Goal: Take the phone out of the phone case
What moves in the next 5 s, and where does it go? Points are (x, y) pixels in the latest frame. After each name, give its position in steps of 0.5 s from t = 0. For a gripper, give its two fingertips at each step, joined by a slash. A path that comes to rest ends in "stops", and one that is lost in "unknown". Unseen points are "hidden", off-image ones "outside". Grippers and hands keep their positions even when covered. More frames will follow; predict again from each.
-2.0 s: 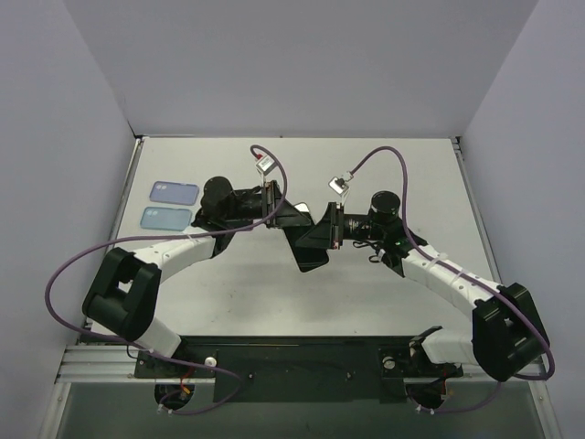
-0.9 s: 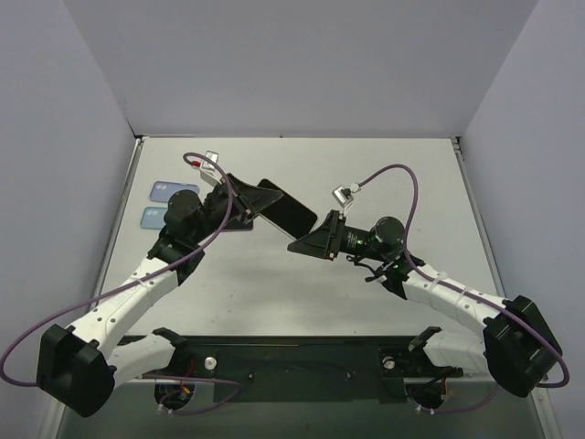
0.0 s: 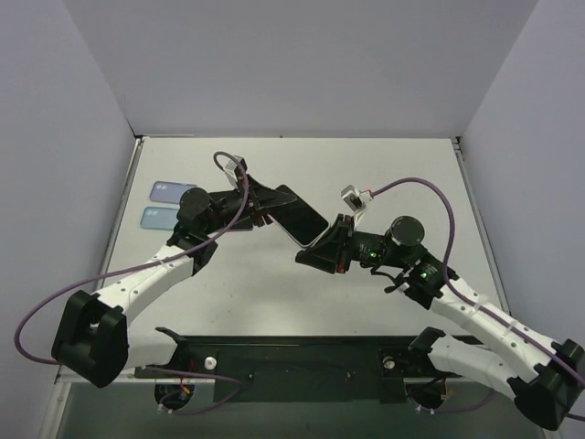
black smartphone: (299, 216) (299, 232) (287, 232) (282, 235) (279, 239) (277, 243) (277, 269) (276, 279) (272, 238) (267, 221) (265, 218)
beige phone case: (299, 216) (299, 232) (287, 232) (282, 235) (279, 239) (277, 243) (277, 269) (276, 279) (272, 238) (267, 221) (265, 218)
robot's left gripper: (298, 201)/(297, 197) (302, 213)/(300, 210) (292, 211)/(292, 211) (290, 223)/(290, 224) (289, 222)/(288, 223) (293, 231)/(291, 232) (299, 242)/(295, 245) (310, 252)/(308, 253) (280, 207)/(280, 204) (269, 196)/(269, 193) (268, 193)/(267, 190)
robot's right gripper: (297, 255)/(298, 254) (315, 255)/(319, 250) (312, 285)/(315, 274) (299, 276)/(299, 274) (296, 278)/(296, 276) (298, 286)/(298, 285) (291, 291)/(290, 289) (294, 235)/(295, 233) (309, 242)/(319, 242) (300, 232)/(302, 234) (293, 233)/(295, 234)

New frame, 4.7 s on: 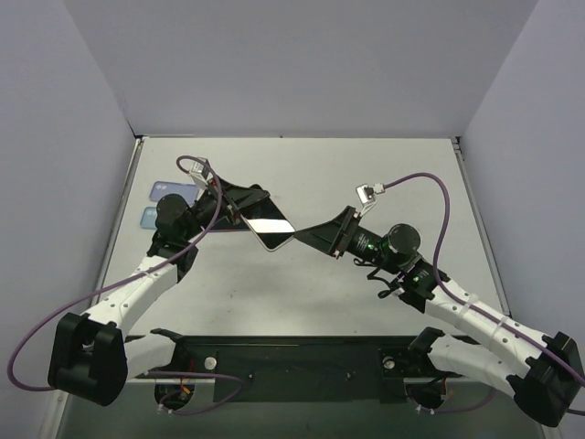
black smartphone: (266, 219) (265, 218) (265, 218) (262, 217) (257, 211) (257, 209) (257, 205) (264, 202) (273, 200) (276, 197) (278, 194)
beige phone case: (266, 219) (265, 218) (265, 218) (262, 217) (257, 211) (257, 209) (257, 205) (264, 203) (273, 201) (275, 198) (276, 197)
robot's left gripper: (269, 194)/(268, 191) (268, 193)/(267, 190) (269, 194)/(268, 191) (267, 192)/(266, 189) (262, 186)/(260, 183) (262, 186)/(261, 183) (261, 183)/(263, 177) (277, 224)/(279, 221) (285, 225)/(286, 224) (288, 232)/(290, 232) (287, 228)/(289, 228)
robot's right gripper: (296, 233)/(298, 234) (294, 233)/(296, 234) (293, 232)/(295, 232) (290, 231)/(292, 232) (282, 226)/(284, 227) (272, 221)/(273, 223) (266, 217)/(266, 217) (280, 217)/(280, 217) (286, 213)/(286, 213) (289, 211)/(289, 211) (290, 207)/(290, 207)

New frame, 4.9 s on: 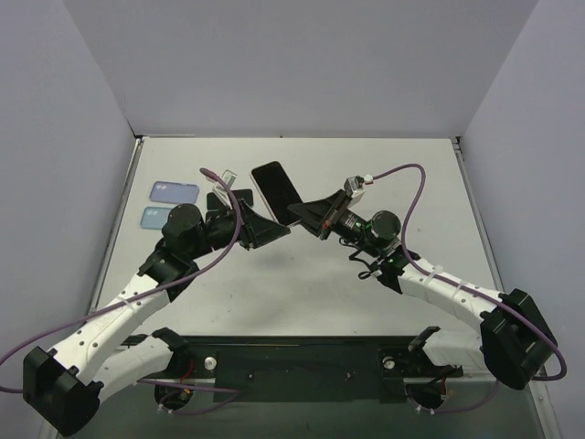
black smartphone: (278, 194) (277, 195) (280, 196) (303, 217) (354, 224) (369, 230) (371, 231) (371, 232) (371, 232) (371, 234) (365, 235)
beige phone case: (277, 196) (273, 200) (269, 195) (304, 210) (303, 205) (303, 204) (303, 204) (312, 208) (301, 205) (216, 212) (188, 227)
robot's left gripper: (287, 227)/(289, 228) (282, 231)/(285, 232) (264, 241)/(264, 241) (264, 250)/(271, 249) (267, 224)/(288, 221) (280, 194)/(301, 196) (285, 201)/(296, 203) (295, 205)/(304, 207) (291, 208)/(291, 208) (194, 223)/(194, 223) (148, 256)/(148, 256)
robot's right gripper: (290, 207)/(290, 207) (288, 210)/(288, 210) (291, 207)/(291, 207) (311, 235)/(311, 235) (371, 233)/(371, 233) (375, 244)/(375, 244) (376, 245)/(376, 246) (376, 247)/(376, 247) (376, 247)/(377, 247) (376, 248)/(376, 248) (371, 248)/(371, 248)

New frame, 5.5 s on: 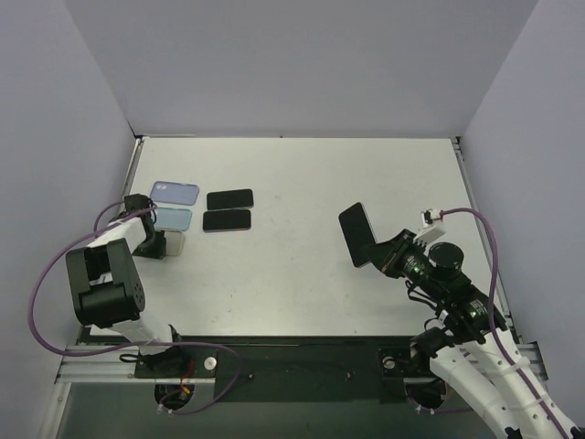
black smartphone: (358, 235) (355, 234) (337, 237) (312, 238) (291, 239) (274, 232) (218, 242) (222, 244) stops
robot's left gripper: (164, 255)/(164, 255) (170, 255)/(171, 242) (181, 258)/(189, 232) (281, 256)/(291, 253) (290, 239)/(292, 236) (275, 225)/(275, 224) (216, 243)/(217, 241) (220, 247)/(220, 245) (224, 246)/(223, 238) (224, 261)/(221, 239) (235, 199)/(251, 189)
robot's right gripper: (364, 248)/(364, 248) (362, 247)/(362, 247) (350, 250)/(350, 250) (323, 242)/(323, 242) (304, 249)/(304, 249) (305, 241)/(311, 245) (343, 234)/(355, 245) (344, 237)/(356, 247) (344, 237)/(356, 246) (345, 236)/(356, 246) (356, 240)/(376, 251)

